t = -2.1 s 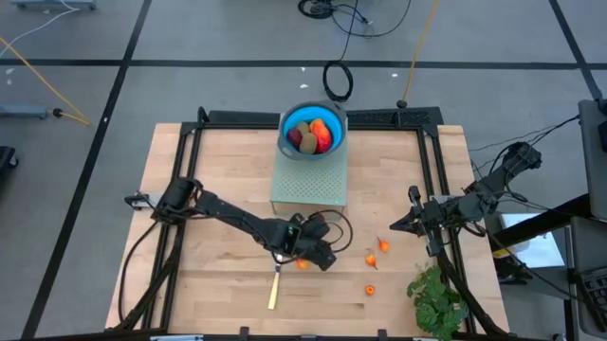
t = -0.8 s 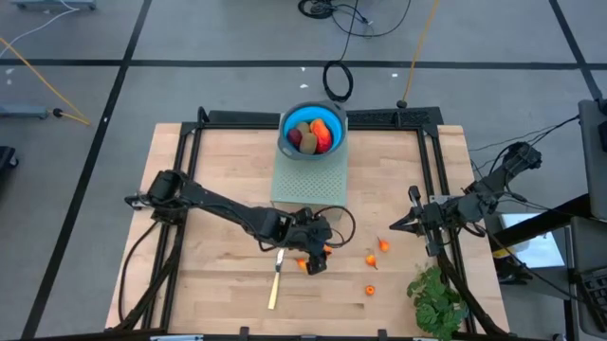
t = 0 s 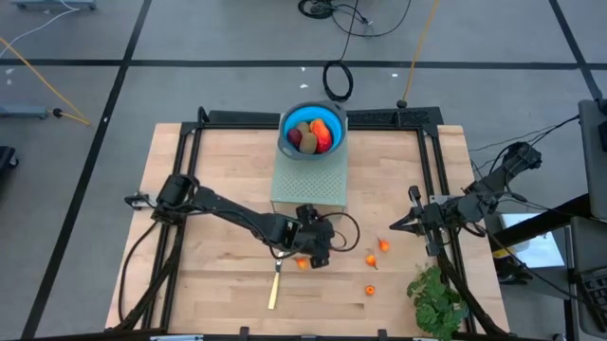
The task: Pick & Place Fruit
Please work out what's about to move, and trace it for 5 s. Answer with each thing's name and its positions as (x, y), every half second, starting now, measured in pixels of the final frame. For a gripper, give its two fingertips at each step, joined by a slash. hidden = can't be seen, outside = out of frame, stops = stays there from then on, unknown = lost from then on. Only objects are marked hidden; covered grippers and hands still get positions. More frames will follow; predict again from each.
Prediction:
red apple: hidden hidden hidden hidden hidden hidden hidden hidden hidden (322, 226) (328, 210)
robot's left gripper: (325, 219)/(332, 243) (324, 217)/(332, 240) (321, 217)/(330, 239) (320, 217)/(330, 239) (319, 211)/(331, 233) (318, 211)/(330, 231) (320, 215)/(330, 233) (324, 223)/(330, 232) (326, 224)/(333, 232) (325, 224)/(334, 232) (330, 207)/(339, 214)

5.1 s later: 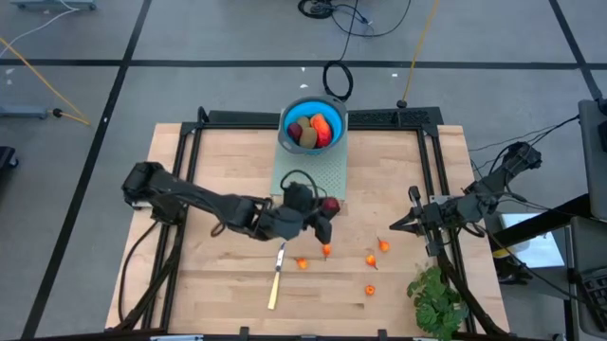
red apple: (329, 206) (327, 184) (326, 167) (327, 170) (329, 173) (343, 173) (336, 185) (324, 200) (331, 179) (322, 146) (315, 125)
robot's left gripper: (330, 199)/(339, 207) (326, 163)/(336, 174) (326, 155)/(334, 170) (332, 161)/(332, 173) (332, 160)/(336, 175) (344, 160)/(350, 175) (353, 175)/(348, 190) (335, 193)/(319, 209) (344, 170)/(347, 182) (322, 138)/(330, 149) (311, 97)/(320, 110)

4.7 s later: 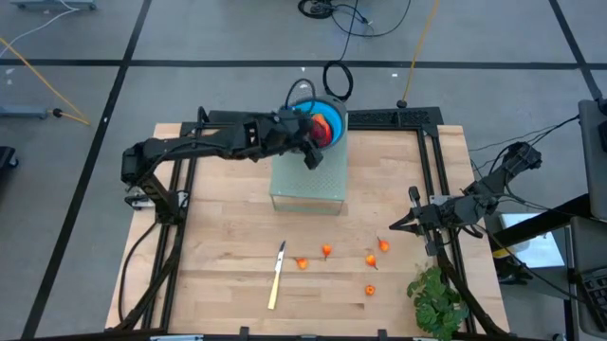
red apple: (316, 133) (314, 120) (312, 108) (311, 106) (311, 111) stops
robot's left gripper: (317, 124)/(325, 136) (308, 88)/(316, 100) (308, 92)/(316, 103) (308, 102)/(316, 112) (308, 109)/(315, 118) (310, 111)/(316, 121) (308, 109)/(317, 121) (300, 94)/(312, 111) (306, 135)/(316, 149) (309, 196)/(318, 206) (298, 245)/(308, 250)

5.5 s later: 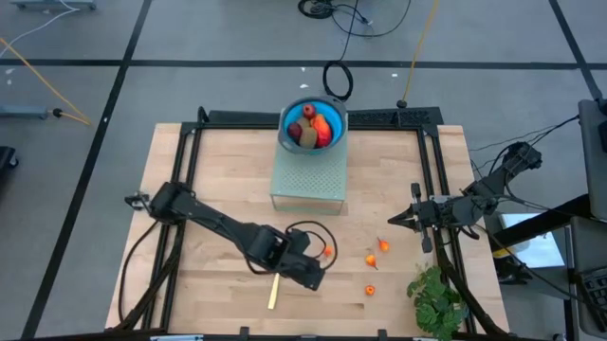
small orange pepper: hidden hidden hidden hidden hidden hidden hidden hidden (334, 238) (337, 236) (346, 234)
robot's left gripper: (298, 267)/(308, 272) (301, 261)/(308, 269) (297, 250)/(303, 270) (302, 251)/(302, 274) (303, 250)/(301, 271) (305, 256)/(302, 269) (305, 258)/(304, 266) (318, 246)/(320, 254) (334, 239)/(339, 243) (338, 240)/(343, 241) (352, 231)/(353, 238)

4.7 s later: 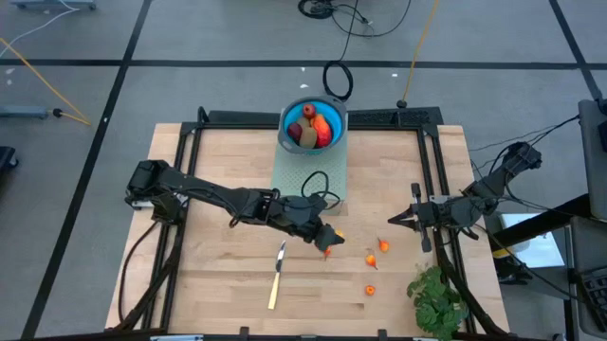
small orange pepper: (339, 235) (350, 233) (352, 237) (349, 216) (332, 188) hidden (308, 114) (305, 116) (303, 117) (306, 118) (309, 121)
robot's left gripper: (339, 236)/(344, 240) (358, 231)/(358, 240) (359, 236)/(356, 245) (353, 216)/(355, 225) (327, 169)/(331, 178) (313, 123)/(317, 133) (304, 106)/(309, 114) (301, 115)/(306, 122) (301, 115)/(306, 121) (300, 113)/(307, 123) (296, 110)/(305, 121)

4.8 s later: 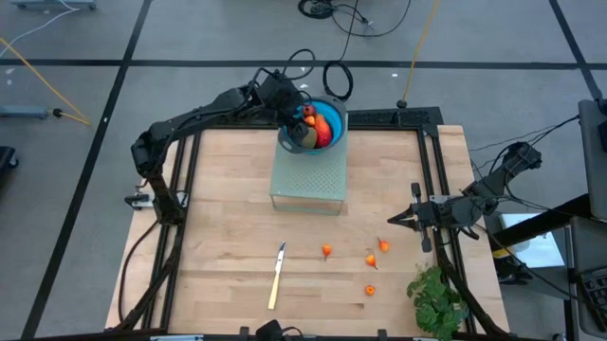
robot's left gripper: (298, 111)/(307, 123) (291, 114)/(299, 125) (285, 145)/(293, 156) (287, 168)/(294, 182) (298, 191)/(303, 206) (281, 199)/(284, 213) (258, 196)/(258, 210) (247, 198)/(247, 212) (243, 200)/(242, 213) stops
robot's right gripper: (388, 221)/(388, 221) (388, 221)/(388, 221) (388, 221)/(388, 221) (390, 236)/(390, 236) (383, 244)/(383, 244) (379, 251)/(379, 251) (372, 249)/(372, 249) (379, 250)/(379, 250) (383, 249)/(384, 247) (382, 253)/(388, 242) (381, 254)/(388, 242)

